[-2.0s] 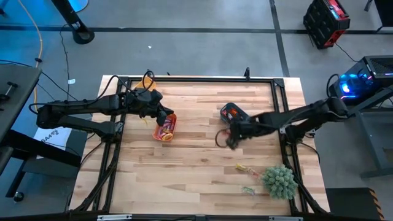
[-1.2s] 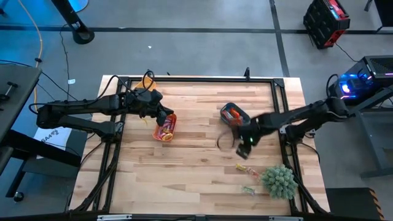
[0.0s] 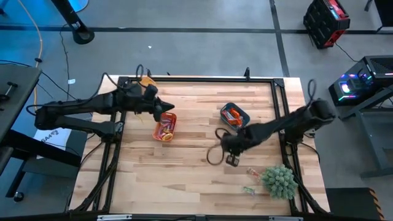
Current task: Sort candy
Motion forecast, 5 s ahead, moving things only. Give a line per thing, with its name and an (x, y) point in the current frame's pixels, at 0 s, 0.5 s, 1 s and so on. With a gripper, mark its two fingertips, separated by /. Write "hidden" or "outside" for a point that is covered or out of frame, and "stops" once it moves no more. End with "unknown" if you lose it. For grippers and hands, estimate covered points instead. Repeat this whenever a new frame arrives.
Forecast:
yellow candy tray: (143, 88) (143, 88) (143, 88) (143, 88) (143, 88) (143, 88) (143, 88) (143, 88) (142, 90) (153, 98) (172, 110)
pink candy in clear wrapper: (254, 173) (254, 173) (254, 173) (254, 173) (254, 173) hidden hidden hidden (193, 98) (198, 99) (205, 102)
robot's left gripper: (174, 107)/(174, 107) (173, 104)/(173, 104) (166, 96)/(166, 96) (165, 98)/(165, 98) (164, 102)/(164, 102) (172, 103)/(172, 103) (174, 103)/(174, 103) (172, 104)/(172, 104) (153, 92)/(153, 92) (149, 89)/(149, 89) (160, 98)/(160, 98)
robot's right gripper: (231, 152)/(231, 152) (181, 125)/(181, 125) (162, 127)/(163, 125) (191, 131)/(191, 125) (227, 145)/(228, 142) (251, 174)/(253, 170) (252, 177)/(255, 174) (224, 144)/(224, 144) (196, 101)/(196, 101) (196, 105)/(196, 105) (199, 109)/(199, 109)

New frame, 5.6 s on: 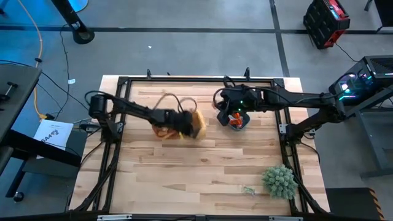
red candy tray: (167, 128) (169, 128) (171, 129) (173, 129) (173, 129) (173, 129) (173, 129) (173, 129) (173, 129) (172, 130) (164, 135)
yellow candy tray: (194, 125) (200, 127) (205, 129) (210, 131) stops
pink candy in clear wrapper: (214, 106) (213, 115) (211, 124) (209, 131) stops
green candy in clear wrapper: (248, 190) (248, 190) (248, 190) (248, 190) hidden hidden hidden hidden (206, 132) stops
robot's left gripper: (193, 130)/(193, 130) (206, 136)/(206, 136) (192, 120)/(192, 120) (178, 103)/(178, 103) (177, 103)/(177, 103) (177, 102)/(177, 102) (177, 99)/(177, 99) (174, 104)/(174, 104) (166, 120)/(166, 120) (180, 128)/(180, 128) (164, 141)/(164, 141)
robot's right gripper: (216, 106)/(216, 106) (215, 127)/(215, 127) (214, 127)/(215, 126) (219, 147)/(221, 143) (251, 192)/(252, 186) (248, 192)/(250, 188) (227, 154)/(227, 154) (210, 135)/(212, 131) (213, 127)/(215, 124) (207, 114)/(207, 114) (207, 114)/(207, 114)

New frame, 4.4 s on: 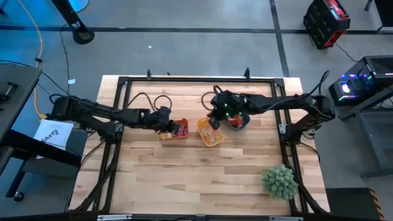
red candy tray: (173, 129) (166, 134) (160, 138) stops
yellow candy tray: (210, 131) (210, 131) (210, 131) (210, 131) (210, 131) (207, 132) (204, 133) (202, 133) (198, 133) stops
dark blue candy tray: (235, 117) (235, 117) (235, 117) (235, 116) (235, 116) (228, 119) (223, 121) (222, 120) (220, 119) (219, 120) (220, 124)
yellow wrapped candy: (168, 133) hidden hidden hidden (157, 132) stops
pink candy in clear wrapper: (209, 131) (209, 131) (209, 131) (209, 131) (209, 131) (206, 133) (203, 134) (201, 134) (197, 134) stops
green candy in clear wrapper: (206, 132) (206, 132) (206, 132) (206, 132) (206, 132) (203, 133) (201, 133) (198, 133) (194, 132) stops
robot's left gripper: (177, 126)/(177, 126) (171, 140)/(171, 140) (156, 123)/(156, 123) (164, 116)/(164, 116) stops
robot's right gripper: (208, 117)/(208, 117) (207, 113)/(207, 113) (207, 114)/(207, 114) (225, 121)/(225, 121) (244, 99)/(244, 99) (243, 121)/(243, 121) (230, 141)/(230, 141) (218, 139)/(218, 139) (208, 143)/(208, 143) (216, 124)/(216, 124) (221, 136)/(221, 136)

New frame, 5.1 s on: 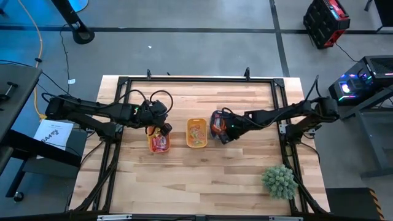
dark blue candy tray: (220, 125) (221, 134) stops
robot's left gripper: (167, 115)/(167, 115) (167, 115)/(167, 115) (169, 121)/(169, 121) (163, 123)/(163, 123) (163, 124)/(163, 124) (163, 124)/(163, 124) (163, 123)/(163, 123) (158, 125)/(158, 125) (155, 122)/(155, 122) stops
robot's right gripper: (223, 139)/(223, 139) (224, 141)/(224, 141) (220, 122)/(220, 122) (228, 107)/(228, 107) (228, 113)/(228, 113) (241, 112)/(241, 112) (246, 119)/(246, 119) (242, 130)/(242, 130) (248, 124)/(248, 124) stops

